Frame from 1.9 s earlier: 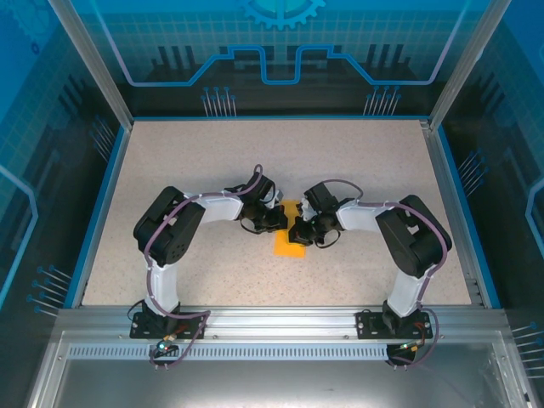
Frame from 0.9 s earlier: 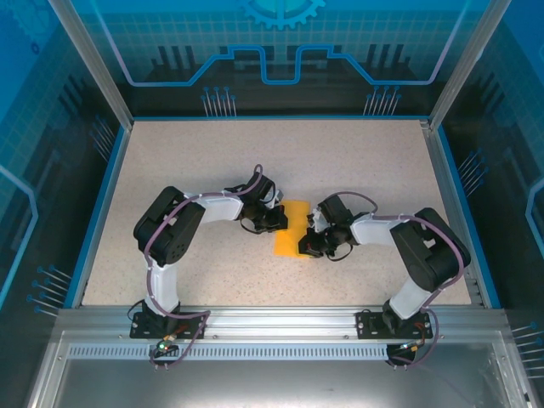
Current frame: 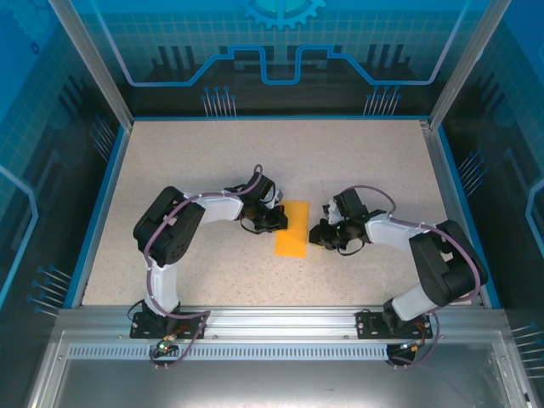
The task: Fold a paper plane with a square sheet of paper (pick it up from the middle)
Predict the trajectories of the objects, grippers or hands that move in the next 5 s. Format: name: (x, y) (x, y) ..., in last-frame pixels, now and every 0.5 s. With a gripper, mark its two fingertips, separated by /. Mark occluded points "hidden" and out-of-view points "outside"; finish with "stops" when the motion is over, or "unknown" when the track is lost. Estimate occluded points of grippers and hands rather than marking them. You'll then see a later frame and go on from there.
orange paper sheet: (292, 229) (292, 229) (292, 228) (295, 226) (311, 217) (328, 208) (303, 220) (295, 223) (291, 224) (287, 225) (286, 226)
robot's left gripper: (286, 229)/(286, 229) (286, 228)/(286, 228) (285, 229)/(286, 229) (285, 229)/(285, 229) (273, 209)/(279, 208) (236, 209)/(246, 205) (203, 212)/(214, 206) (201, 216)/(213, 209) (230, 221)/(242, 215) (242, 220)/(253, 216) (260, 215)/(265, 213)
robot's right gripper: (309, 241)/(312, 243) (303, 235)/(309, 237) (302, 235)/(306, 237) (300, 232)/(303, 234) (303, 228)/(303, 228) (332, 208)/(332, 208) (307, 222)/(307, 222) (273, 228)/(282, 227) (280, 228)/(282, 229) (277, 235)/(279, 236) (287, 222)/(292, 224)

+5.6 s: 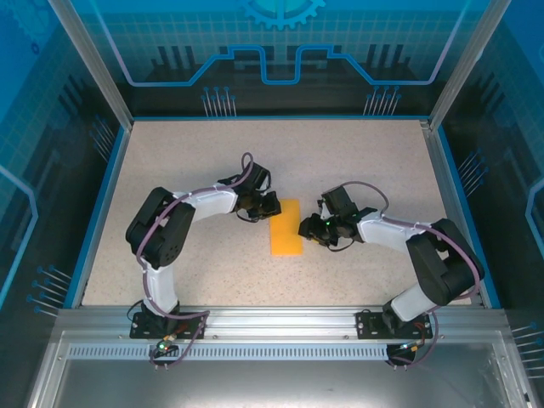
robot's left gripper: (276, 213)/(278, 212) (272, 218)/(274, 217) (273, 218)/(274, 217) (273, 218)/(274, 217) (269, 217)/(277, 215) (281, 233)/(296, 240) (285, 246)/(299, 259) (287, 242)/(299, 254) (291, 240)/(296, 245) (288, 242)/(288, 242) (285, 238)/(285, 238)
robot's right gripper: (300, 233)/(308, 237) (297, 238)/(305, 242) (294, 237)/(302, 241) (295, 233)/(301, 236) (296, 233)/(298, 235) (294, 232)/(297, 234) (292, 229)/(294, 231) (294, 227)/(296, 229) (295, 227)/(298, 229) (295, 228)/(299, 230) (300, 228)/(303, 230)

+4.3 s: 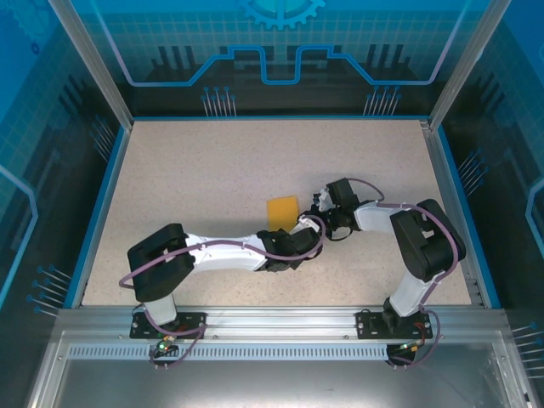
robot's left gripper: (292, 242)/(293, 242) (286, 237)/(287, 238) (280, 237)/(281, 237) (278, 235)/(278, 235) (274, 231)/(274, 232) (271, 232)/(271, 232) stops
robot's right gripper: (295, 227)/(298, 230) (296, 227)/(300, 230) (302, 219)/(303, 219) (290, 213)/(291, 213) stops

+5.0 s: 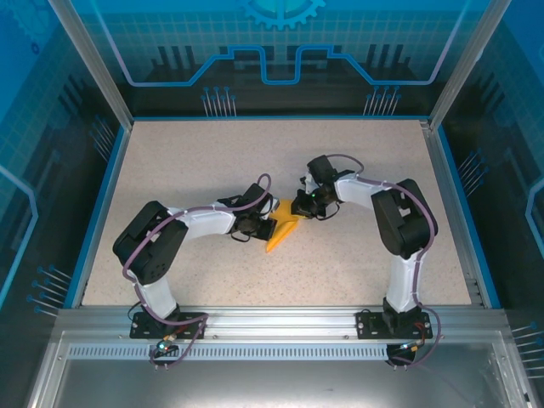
robot's right gripper: (293, 215)/(294, 215) (288, 231)/(288, 231) (276, 235)/(276, 235) (279, 239)/(279, 239) (285, 228)/(286, 228) (287, 229)/(287, 229) (292, 224)/(292, 224) (295, 224)/(295, 224) (297, 223)/(297, 223) (286, 219)/(286, 219) (282, 229)/(282, 229)

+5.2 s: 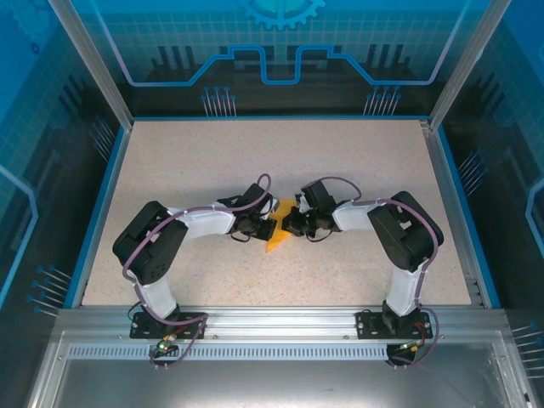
robot's left gripper: (269, 232)/(270, 232) (268, 222)/(272, 223) (278, 238)/(280, 238) (279, 245)/(281, 245) (277, 245)/(278, 245) (275, 247)/(276, 246) (272, 249)/(273, 249) (269, 250)/(270, 250) (264, 251)/(265, 250) (262, 252)/(263, 252) (267, 241)/(268, 241)

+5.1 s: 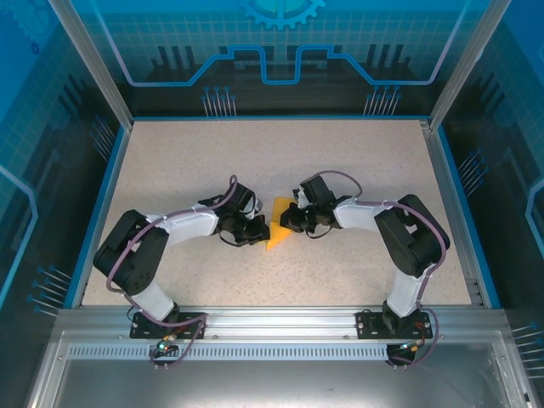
robot's left gripper: (268, 240)/(269, 239) (270, 235)/(271, 235) (270, 236)/(271, 236) (272, 231)/(272, 231) (274, 237)/(275, 237) (277, 243)/(278, 243) (276, 244)/(277, 244) (271, 247)/(271, 247) (268, 248)/(268, 248) (264, 252)/(264, 251) (270, 235)/(270, 234)

